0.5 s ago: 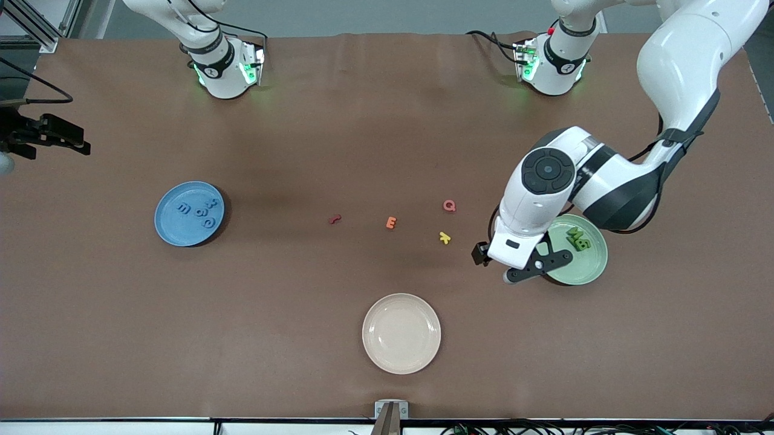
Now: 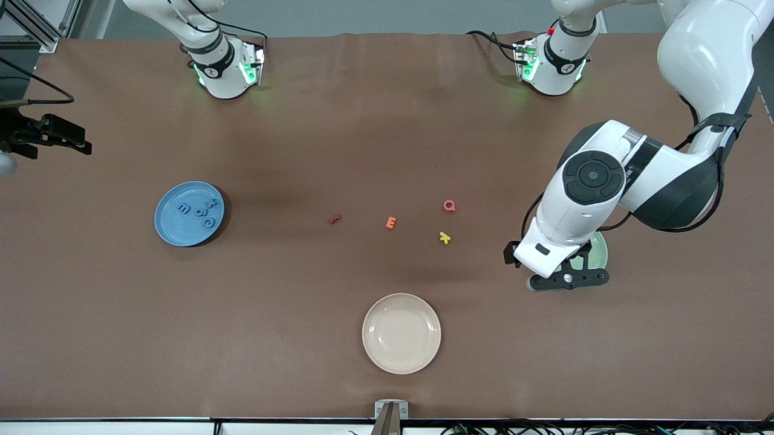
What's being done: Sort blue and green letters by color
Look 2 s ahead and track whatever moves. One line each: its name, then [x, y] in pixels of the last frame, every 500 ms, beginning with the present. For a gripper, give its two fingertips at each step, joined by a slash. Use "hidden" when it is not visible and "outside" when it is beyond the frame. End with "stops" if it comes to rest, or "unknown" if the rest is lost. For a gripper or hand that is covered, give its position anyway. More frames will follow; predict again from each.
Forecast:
robot's left gripper: [519, 264]/[562, 260] [546, 254]/[595, 252] [602, 222]/[654, 218] [671, 152]/[721, 147] [681, 144]/[732, 139]

